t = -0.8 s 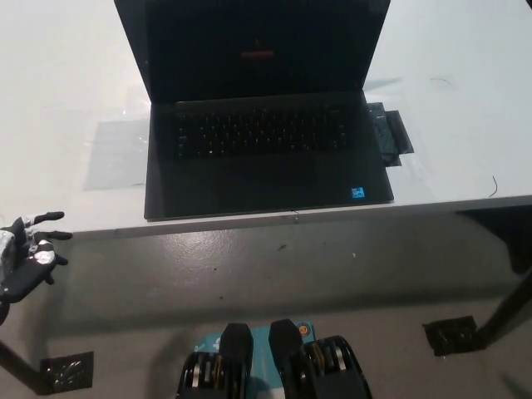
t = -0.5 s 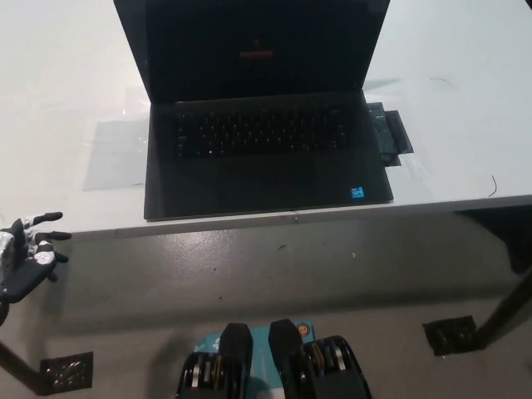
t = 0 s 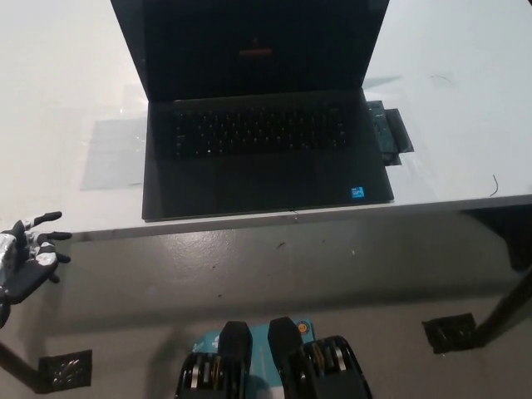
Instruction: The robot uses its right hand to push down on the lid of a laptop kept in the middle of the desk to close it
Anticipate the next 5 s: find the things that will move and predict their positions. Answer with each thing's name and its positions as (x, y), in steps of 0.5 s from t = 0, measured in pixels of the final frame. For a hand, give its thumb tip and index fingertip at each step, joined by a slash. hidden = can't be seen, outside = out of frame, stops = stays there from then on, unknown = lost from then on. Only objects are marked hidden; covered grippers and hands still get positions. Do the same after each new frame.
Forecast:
gray Dell laptop: (261, 105) (261, 105) (261, 105) (261, 105) (261, 105) (262, 113) (263, 143) (263, 152) stops
left robot hand: (46, 242)/(61, 214) (47, 239)/(64, 214) (52, 236)/(69, 212) (57, 230)/(76, 209) (62, 226)/(82, 204) (64, 224)/(86, 204) (61, 218)/(82, 197) (61, 213)/(81, 192) (52, 195)/(74, 173) (52, 174)/(74, 151) (52, 189)/(72, 167)
right robot hand: outside outside outside (274, 39)/(299, 0) (275, 48)/(296, 0) (283, 75)/(305, 0) (314, 131)/(338, 32) (329, 171)/(363, 78) (330, 192)/(372, 116) (322, 226)/(365, 163) (335, 230)/(374, 168)

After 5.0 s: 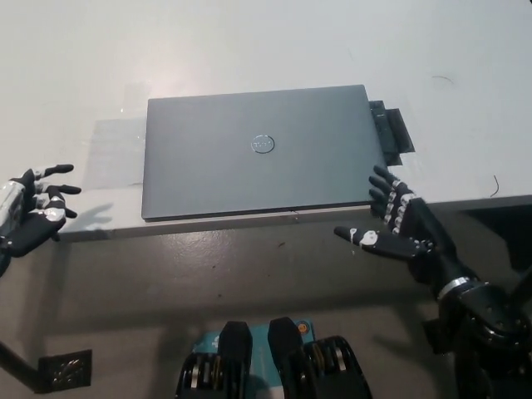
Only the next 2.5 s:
left robot hand: (52, 189)/(72, 167) (52, 198)/(76, 181) (46, 201)/(72, 184) (45, 207)/(71, 188) (48, 212)/(73, 193) (50, 214)/(75, 196)
right robot hand: (335, 230)/(374, 168) (415, 179)/(471, 79) outside outside outside outside

